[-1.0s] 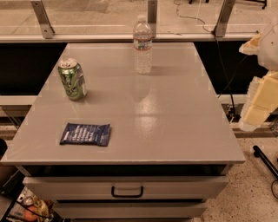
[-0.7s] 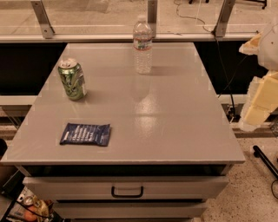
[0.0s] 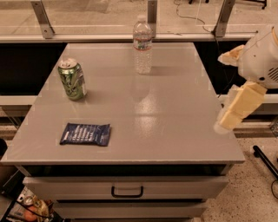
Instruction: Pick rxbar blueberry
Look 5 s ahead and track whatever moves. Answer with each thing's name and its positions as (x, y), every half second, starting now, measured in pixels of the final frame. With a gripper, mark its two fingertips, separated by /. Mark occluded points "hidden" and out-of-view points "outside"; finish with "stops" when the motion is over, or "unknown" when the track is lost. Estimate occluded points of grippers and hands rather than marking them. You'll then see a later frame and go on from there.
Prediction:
robot gripper: (218, 131)/(219, 59) (196, 135)/(202, 65) (182, 137)/(192, 66) (175, 139)/(185, 69) (164, 140)/(176, 73) (151, 143)/(165, 79) (136, 150)/(150, 89) (117, 155)/(132, 91) (103, 157)/(120, 94) (89, 159)/(112, 99) (80, 162)/(106, 103)

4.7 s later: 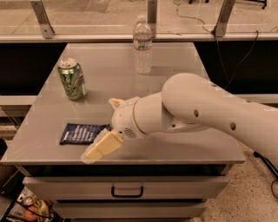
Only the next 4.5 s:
blue RXBAR snack bar: (86, 134) (86, 134) (86, 134) (86, 134) (86, 134) (86, 134) (87, 132) (87, 127) (86, 113) (86, 104)
robot gripper: (84, 160)/(109, 101) (78, 162)/(104, 104) (75, 162)/(100, 106) (74, 161)/(98, 107) (73, 160)/(95, 108) (73, 144)/(87, 116) (75, 137)/(84, 119) (75, 131)/(84, 113) (74, 118)/(82, 98) (73, 109)/(81, 88)

